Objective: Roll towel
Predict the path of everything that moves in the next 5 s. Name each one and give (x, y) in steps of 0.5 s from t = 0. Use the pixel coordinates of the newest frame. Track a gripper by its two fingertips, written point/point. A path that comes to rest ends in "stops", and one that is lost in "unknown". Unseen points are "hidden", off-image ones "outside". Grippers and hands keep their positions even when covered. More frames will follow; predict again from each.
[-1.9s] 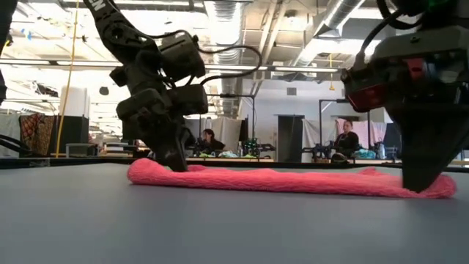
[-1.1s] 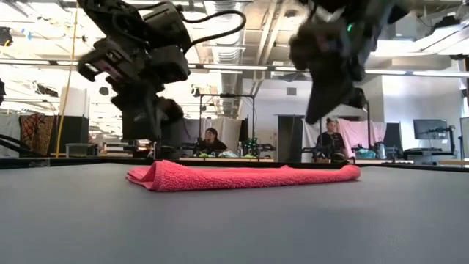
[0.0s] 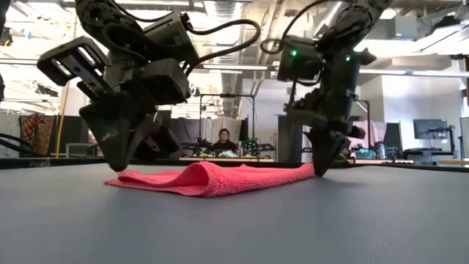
pink towel: (213, 179) (213, 179) (223, 178) (234, 178) stops
robot's left gripper: (125, 164)/(125, 164) (145, 159)/(145, 159) (163, 162)/(163, 162) (190, 110)/(190, 110) (189, 101)/(189, 101) (193, 100)/(193, 100) (197, 135)/(197, 135) (182, 172)/(182, 172) (183, 173)/(183, 173) (182, 174)/(182, 174) (178, 177)/(178, 177)
robot's right gripper: (314, 184)/(315, 184) (311, 162)/(312, 162) (304, 183)/(305, 183) (273, 154)/(274, 154) (269, 121)/(269, 122) (274, 167)/(275, 167) (272, 178)/(273, 178) (281, 188)/(282, 188) (288, 195)/(289, 195) (292, 197)/(292, 198) (305, 194)/(305, 194)

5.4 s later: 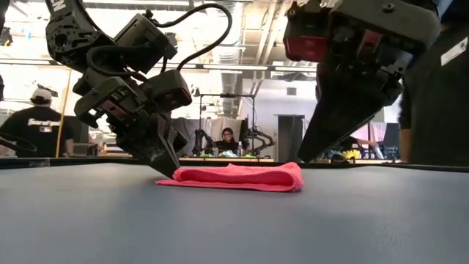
pink towel: (235, 177) (235, 177) (234, 177) (234, 177) (233, 177) (233, 177) (234, 177) (234, 177) (226, 177) (217, 177) (212, 176)
robot's left gripper: (177, 176)/(177, 176) (178, 171)/(178, 171) (167, 138)/(167, 138) (173, 157)/(149, 157) (170, 185)/(142, 190) (155, 196)/(153, 196) (151, 198)/(151, 198) (150, 198)/(150, 198) (145, 197)/(145, 197) (122, 193)/(122, 193) (111, 191)/(111, 191)
robot's right gripper: (293, 172)/(294, 173) (294, 188)/(290, 183) (282, 195)/(281, 190) (280, 195)/(280, 191) (281, 195)/(281, 192) (301, 204)/(301, 202) (287, 190)/(285, 185) (290, 201)/(285, 192) (284, 220)/(284, 217) (302, 239)/(302, 239) (292, 238)/(293, 239)

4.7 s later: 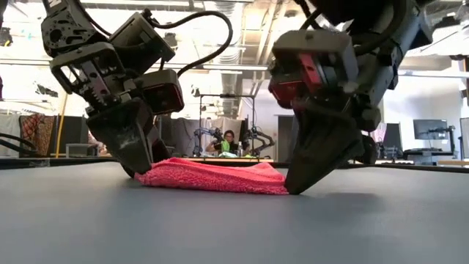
robot's left gripper: (119, 192)/(119, 192) (103, 194)/(103, 194) (104, 192)/(104, 192) (122, 193)/(122, 193) (123, 196)/(123, 196) (121, 196)/(121, 196) (122, 195)/(122, 195) (123, 195)/(123, 195) (135, 178)/(135, 171) (180, 119)/(169, 116) (159, 194)/(145, 197)
robot's right gripper: (306, 246)/(307, 246) (293, 239)/(294, 239) (297, 241)/(298, 242) (295, 208)/(295, 208) (278, 164)/(279, 165) (259, 150)/(259, 150) (247, 173)/(247, 173) (252, 185)/(252, 185) (261, 193)/(262, 194) (253, 190)/(254, 190) (258, 193)/(258, 193)

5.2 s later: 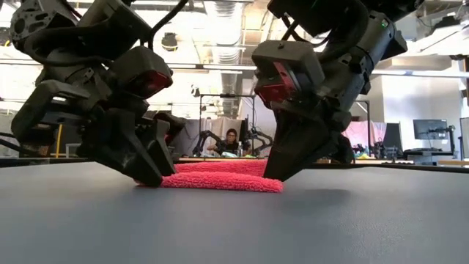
pink towel: (209, 176) (210, 175) (204, 175) (202, 176) (198, 177) (197, 175) (198, 175) (197, 175) (196, 175) (193, 176) (189, 177)
robot's left gripper: (158, 200)/(145, 203) (137, 210)/(136, 210) (133, 205)/(133, 205) (129, 204)/(129, 204) (121, 194)/(121, 194) (115, 191)/(115, 191) (112, 190)/(112, 190) (112, 190)/(112, 190) (111, 188)/(111, 188) (98, 188)/(98, 188) (112, 182)/(111, 177)
robot's right gripper: (261, 195)/(263, 196) (270, 140)/(271, 143) (266, 167)/(264, 170) (258, 207)/(259, 203) (266, 214)/(267, 214) (267, 196)/(276, 211) (241, 166)/(251, 170) (223, 193)/(234, 196) (232, 197)/(232, 197) (235, 217)/(236, 219) (239, 215)/(241, 217)

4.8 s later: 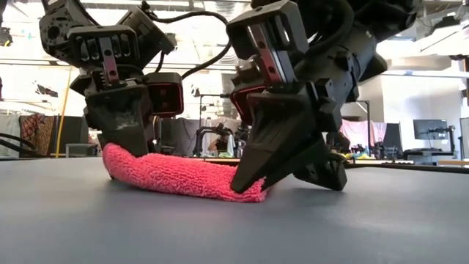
pink towel: (190, 176) (189, 178) (192, 179) (193, 178) (196, 178) (197, 177) (198, 176) (197, 176) (196, 177) (194, 179) (200, 174)
robot's left gripper: (113, 192)/(113, 189) (140, 135)/(138, 132) (144, 166)/(143, 165) (135, 196)/(134, 196) (130, 199)/(130, 199) (127, 200)/(127, 200) (131, 194)/(131, 194) (132, 194)/(132, 194) (132, 194)/(132, 194) (129, 178)/(128, 176) (149, 143)/(147, 139)
robot's right gripper: (240, 219)/(241, 221) (230, 207)/(231, 209) (231, 211)/(233, 213) (225, 202)/(235, 213) (239, 185)/(249, 197) (262, 140)/(269, 153) (243, 140)/(245, 143) (230, 169)/(234, 170) (230, 188)/(233, 186) (236, 213)/(237, 214) (247, 228)/(248, 230)

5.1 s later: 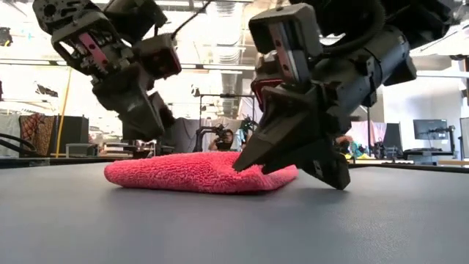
pink towel: (201, 173) (201, 173) (201, 173) (205, 173) (207, 172) (203, 172) (206, 173) (207, 173) (206, 172) (209, 175) (210, 178)
robot's left gripper: (158, 130)/(155, 127) (156, 139)/(141, 132) (142, 156)/(105, 152) (148, 184)/(120, 184) (127, 191)/(127, 191) (122, 163)/(122, 163) (128, 174)/(128, 173) (150, 141)/(148, 129) (145, 130)/(142, 128) (159, 176)/(159, 176) (160, 176)/(160, 176)
robot's right gripper: (246, 228)/(247, 229) (242, 225)/(243, 227) (240, 224)/(242, 226) (241, 225)/(242, 227) (241, 226)/(243, 227) (241, 225)/(243, 227) (243, 227)/(245, 230) (245, 229)/(247, 231) (244, 228)/(246, 231) (242, 226)/(246, 230) (245, 204)/(261, 219)

